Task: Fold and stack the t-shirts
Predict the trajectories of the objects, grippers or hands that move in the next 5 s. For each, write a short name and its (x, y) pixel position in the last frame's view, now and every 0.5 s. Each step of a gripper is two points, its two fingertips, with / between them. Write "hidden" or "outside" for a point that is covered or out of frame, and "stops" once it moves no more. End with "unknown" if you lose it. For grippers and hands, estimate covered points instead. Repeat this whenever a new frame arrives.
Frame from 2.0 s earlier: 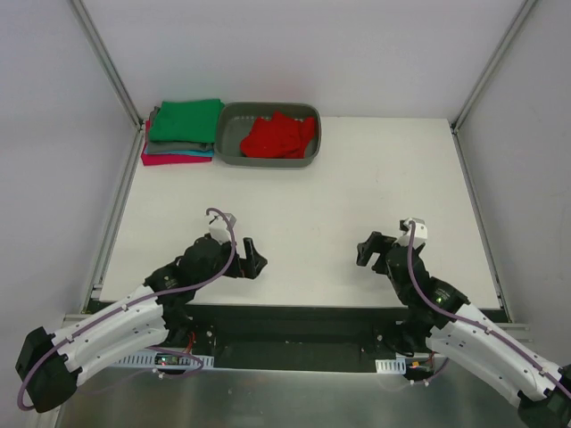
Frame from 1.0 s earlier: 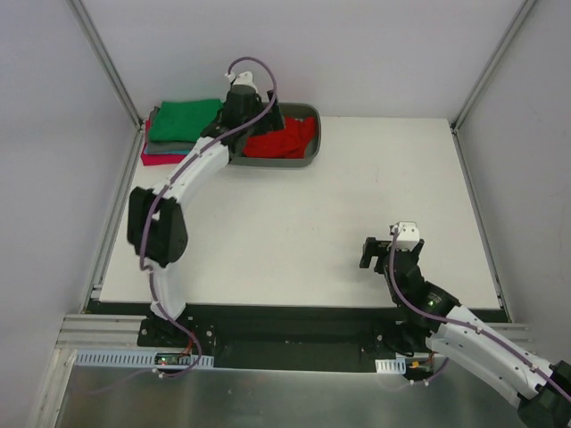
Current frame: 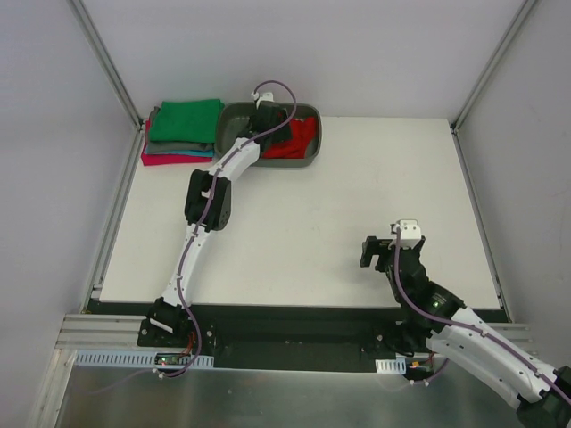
red t-shirt: (280, 137) (286, 130) (289, 120) (286, 106) (276, 204) (278, 234) (281, 240) stops
robot's left gripper: (273, 136)/(290, 132) (284, 128)/(284, 128) (293, 80)/(293, 80) (282, 41)/(282, 41) (292, 109)/(292, 109) (304, 216)/(328, 227) (229, 265)/(255, 259) (213, 283)/(239, 272) (221, 280)/(244, 270) (237, 281)/(242, 279) (243, 277)/(243, 277)
robot's right gripper: (365, 243)/(396, 242) (369, 238)/(400, 239) (370, 239)/(400, 240) (370, 240)/(400, 242) (368, 244)/(399, 245) (364, 247)/(395, 247) (325, 257)/(351, 249) (265, 250)/(286, 233) (292, 243)/(295, 241) (313, 240)/(316, 240) (303, 243)/(309, 241)

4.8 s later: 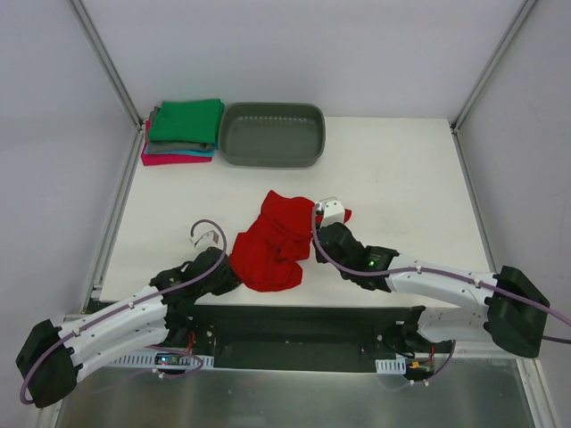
red t-shirt: (281, 240) (281, 240) (282, 241) (287, 237) (300, 240) (312, 247) (315, 258) (317, 262) (317, 262) (313, 262) (306, 260)
robot's left gripper: (241, 280)/(241, 280) (242, 272)/(242, 272) (233, 262)/(233, 262) (197, 206)/(197, 206) (133, 184)/(133, 184) (170, 188)/(170, 188) (195, 229)/(195, 229) (197, 232)/(197, 232) (198, 234)/(198, 234) (198, 235)/(198, 235) (198, 224)/(198, 224)
robot's right gripper: (314, 241)/(317, 240) (274, 246)/(294, 234) (299, 239)/(299, 239) (373, 207)/(373, 207) (444, 183)/(444, 183) (397, 198)/(397, 198) (355, 216)/(382, 214) (375, 255)/(405, 265) (369, 275)/(396, 285) (371, 265)/(378, 268) (373, 250)/(373, 250)

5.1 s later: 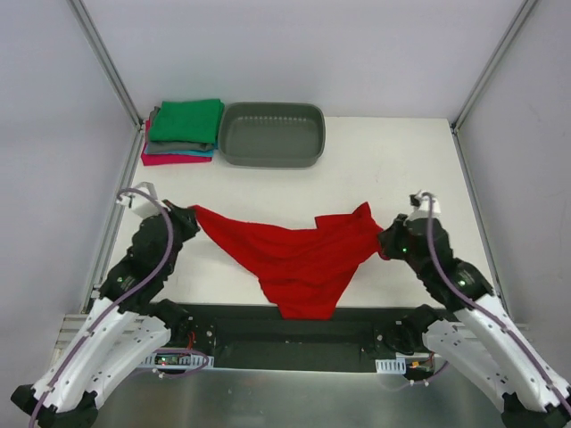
red t-shirt: (303, 259) (296, 215) (286, 202) (264, 158) (323, 203) (324, 206) (341, 211) (343, 222) (340, 221) (340, 221) (335, 221)
robot's left gripper: (192, 208)/(192, 208) (118, 152)/(118, 152) (134, 109)/(134, 109) (107, 127)/(107, 127) (246, 259)/(246, 259) (304, 287)/(304, 287) (327, 292)/(327, 292) (305, 267)/(321, 267) (277, 206)/(304, 205) (276, 204)/(300, 199) (261, 225)/(286, 220)
robot's right gripper: (380, 234)/(380, 234) (452, 170)/(452, 170) (399, 117)/(399, 117) (407, 111)/(407, 111) (416, 153)/(416, 153) (424, 168)/(424, 168) (450, 149)/(451, 149) (399, 165)/(414, 168) (387, 206)/(419, 211) (342, 257)/(370, 261) (340, 239)/(367, 244)

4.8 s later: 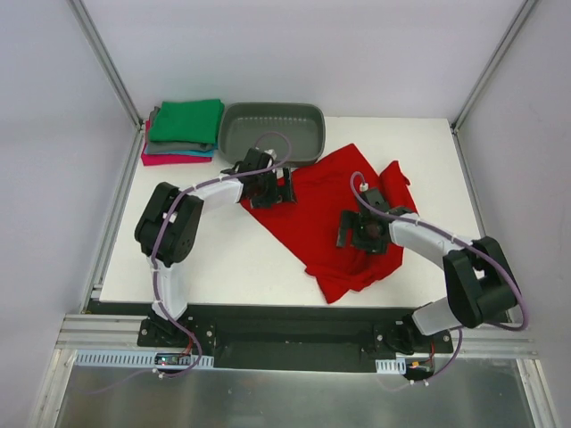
red t-shirt: (339, 220) (326, 222) (325, 222) (325, 222) (325, 222) (325, 222) (325, 222) (325, 222) (325, 222) (325, 222) (318, 217)
robot's left gripper: (271, 208)/(296, 204) (244, 246)/(270, 241) (219, 263)/(245, 253) (231, 268)/(241, 263) (240, 270)/(245, 267) (244, 267)/(244, 267) (244, 267)/(244, 267) (244, 266)/(244, 266) (244, 266)/(244, 266) (243, 264)/(243, 264) (241, 245)/(241, 245)
robot's right gripper: (339, 247)/(366, 252) (353, 217)/(380, 223) (364, 216)/(394, 218) (369, 250)/(395, 260) (370, 252)/(396, 263) (355, 264)/(383, 271) (339, 257)/(366, 265) (336, 261)/(357, 269) (346, 263)/(352, 266) (354, 267)/(354, 267) (380, 242)/(380, 242)

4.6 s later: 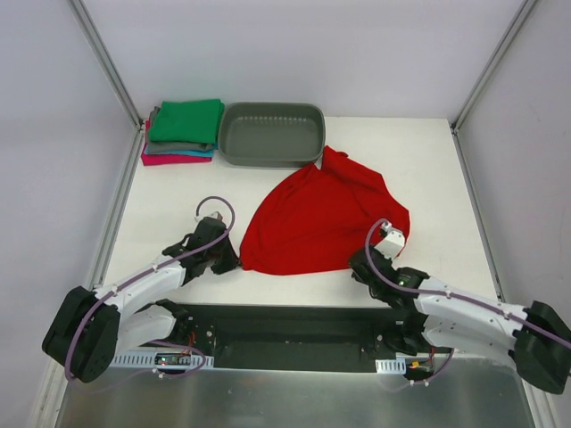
red t-shirt: (325, 222) (315, 215) (305, 208) (298, 227) (292, 253) (290, 252) (294, 249) stops
robot's left gripper: (242, 263)/(242, 263) (233, 214)/(233, 214) (150, 139)/(150, 139) (42, 151)/(42, 151) (131, 118)/(131, 118) (206, 167)/(206, 167) (209, 166)/(209, 166) (205, 163)/(208, 162) (193, 178)/(219, 165) (216, 241)/(239, 228) (211, 243)/(234, 228)
robot's right gripper: (358, 264)/(358, 264) (408, 219)/(408, 219) (492, 156)/(492, 156) (567, 156)/(567, 156) (446, 115)/(446, 115) (383, 156)/(383, 156) (366, 161)/(366, 161) (366, 148)/(367, 148) (357, 165)/(385, 172) (326, 183)/(348, 194) (319, 158)/(339, 169)

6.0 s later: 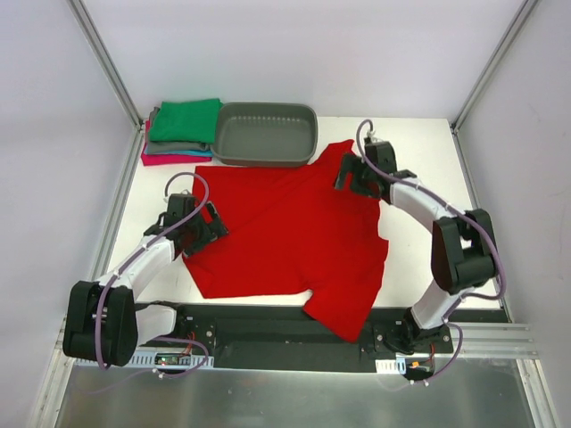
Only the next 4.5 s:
robot's left gripper: (204, 246)/(228, 231) (198, 250)/(222, 236) (196, 254)/(221, 239) stops
robot's right gripper: (335, 185)/(360, 191) (351, 226)/(377, 232) (378, 240)/(402, 250) (389, 251)/(394, 253) (398, 256)/(399, 256) (392, 254)/(413, 265) (392, 230)/(401, 234) (386, 233)/(392, 234) (396, 224)/(396, 224) (322, 235)/(329, 235)

